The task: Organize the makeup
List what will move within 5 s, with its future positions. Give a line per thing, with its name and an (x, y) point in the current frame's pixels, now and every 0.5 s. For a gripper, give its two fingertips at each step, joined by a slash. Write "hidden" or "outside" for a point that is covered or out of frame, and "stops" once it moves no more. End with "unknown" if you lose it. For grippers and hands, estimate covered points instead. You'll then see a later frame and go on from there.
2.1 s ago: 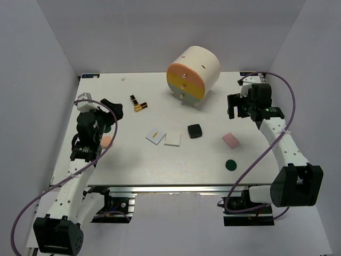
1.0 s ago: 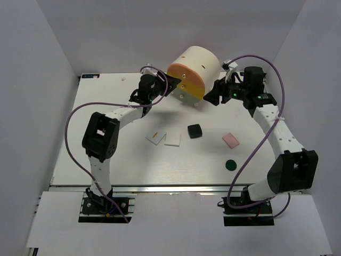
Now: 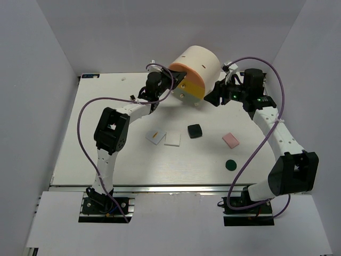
orange half-round drawer: (188, 75) (183, 79) (182, 80) stops
pink rectangular palette: (231, 140) (231, 140) (231, 140) (231, 140) (231, 140) (231, 140) (230, 138) (221, 121) (207, 83) (190, 71) (188, 75)
robot's left gripper: (184, 75)/(186, 73) (177, 85)/(178, 83) (174, 92)/(179, 84) (162, 98)/(170, 89) (147, 121)/(159, 114) (142, 129)/(154, 121) (140, 132)/(152, 123) (137, 133)/(149, 124) stops
robot's right gripper: (204, 97)/(211, 93) (205, 104)/(214, 98) (211, 111)/(224, 104) (219, 137)/(233, 130) (224, 146)/(237, 138) (226, 144)/(237, 138) (228, 142)/(235, 138) (218, 123)/(224, 116) (202, 87)/(208, 80) (185, 72)/(193, 66) (183, 76)/(191, 70)

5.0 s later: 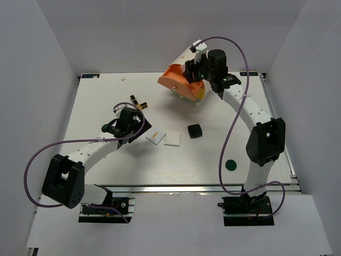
pink rectangular palette: (189, 74) (187, 87) (185, 88) (185, 88) (185, 88) (185, 88) (185, 88) (185, 88) (185, 88) (185, 88) hidden
pale blue palette with gold label: (156, 136) (156, 136) (156, 136) (156, 136) (156, 136) (156, 135) (156, 135) (156, 113) (165, 87) (177, 72) (190, 87)
robot's left gripper: (138, 134)/(150, 125) (138, 135)/(150, 126) (143, 135)/(155, 127) (147, 135)/(161, 128) (148, 139)/(162, 131) (149, 138)/(161, 130) (148, 137)/(160, 130) (148, 114)/(161, 106) (159, 75)/(172, 65) (169, 70)/(182, 61) (173, 68)/(179, 64)
robot's right gripper: (183, 74)/(192, 69) (180, 78)/(191, 70) (201, 79)/(211, 71) (211, 100)/(223, 92) (212, 100)/(224, 93) (212, 104)/(225, 96) (212, 104)/(225, 97) (213, 104)/(226, 97) (213, 104)/(225, 97) (212, 108)/(225, 101) (212, 110)/(224, 103)

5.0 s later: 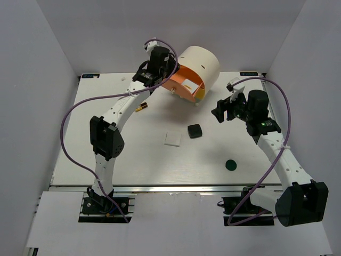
black square compact: (195, 131) (195, 131) (195, 131) (195, 130) (196, 128) (196, 109) (185, 73) (177, 72) (172, 78) stops
robot's left gripper: (174, 67)/(178, 64) (160, 67)/(175, 59) (137, 108)/(151, 100) (133, 122)/(146, 113) (138, 126)/(151, 118) (142, 133)/(156, 127) (143, 138)/(156, 132) (143, 137)/(157, 131) (146, 135)/(160, 129) (157, 137)/(173, 135) (165, 137)/(180, 138)
robot's right gripper: (212, 110)/(224, 103) (206, 121)/(217, 114) (190, 134)/(204, 130) (188, 134)/(202, 130) (192, 134)/(204, 129) (193, 119)/(201, 107) (181, 76)/(190, 65) (174, 76)/(183, 66) (172, 70)/(183, 59) (202, 75)/(214, 67) (214, 97)/(228, 90)

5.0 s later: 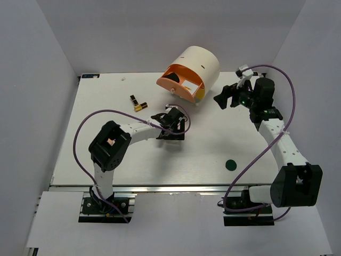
white square palette: (173, 139) (174, 139) (173, 137) (173, 119) (176, 88) (177, 65) (177, 66) (177, 73) (177, 76) (177, 76) hidden
robot's left gripper: (165, 137)/(180, 138) (167, 138)/(182, 140) (167, 138)/(181, 140) (170, 107)/(186, 107) (166, 64)/(181, 63) (169, 68)/(184, 69) (168, 69)/(183, 69) (168, 67)/(184, 67) (167, 65)/(182, 65) (133, 73)/(133, 73) (139, 110)/(139, 110)
robot's right gripper: (214, 97)/(228, 90) (214, 97)/(227, 90) (214, 98)/(227, 92) (216, 99)/(226, 94) (219, 98)/(220, 98) (215, 102)/(222, 99) (213, 104)/(224, 98) (211, 105)/(222, 98) (209, 105)/(213, 101) (179, 103)/(179, 103) (174, 99)/(174, 99)

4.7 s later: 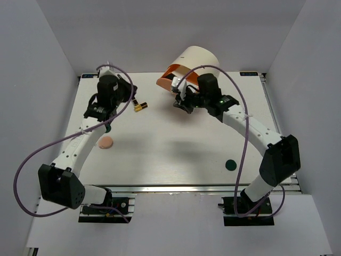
orange half-round drawer: (180, 83) (182, 81) (184, 79) (185, 77) (186, 76) stops
robot's left gripper: (135, 86)/(135, 86) (140, 107)/(140, 107) (145, 105)/(145, 105) (146, 105)/(147, 104) (151, 105)/(155, 100) (175, 98)/(179, 91) (182, 91)/(186, 84) (182, 89)/(185, 85) (184, 86)/(185, 83) (182, 89)/(183, 87) (177, 95)/(178, 93)
robot's right gripper: (174, 105)/(174, 105) (174, 97)/(177, 92) (173, 89)/(183, 77) (177, 90)/(186, 76) (184, 76)/(184, 76) (212, 75)/(216, 73) (217, 80)/(221, 77) (219, 80)/(223, 78) (219, 82)/(223, 79) (218, 85)/(223, 83) (218, 91)/(223, 88)

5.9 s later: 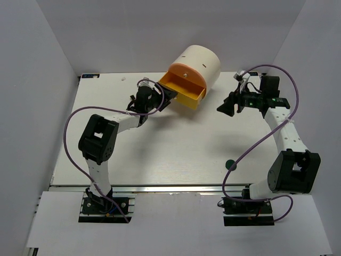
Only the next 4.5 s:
dark green round puff: (231, 165) (231, 165) (231, 165) (230, 159) (219, 144) (195, 96) (189, 83) (184, 96) stops
robot's left gripper: (170, 101)/(177, 93) (158, 105)/(168, 97) (133, 116)/(145, 107) (116, 125)/(129, 114) (106, 130)/(116, 117) (102, 133)/(111, 118) (101, 137)/(110, 122) (101, 139)/(110, 124) (103, 145)/(110, 133) (105, 141)/(111, 133)
robot's right gripper: (217, 108)/(224, 101) (224, 152)/(225, 143) (232, 166)/(230, 158) (230, 158)/(229, 155) (221, 146)/(221, 146) (195, 94)/(195, 94) (190, 82)/(191, 81) (187, 89)/(192, 84) (188, 102)/(190, 98) (190, 108)/(192, 104)

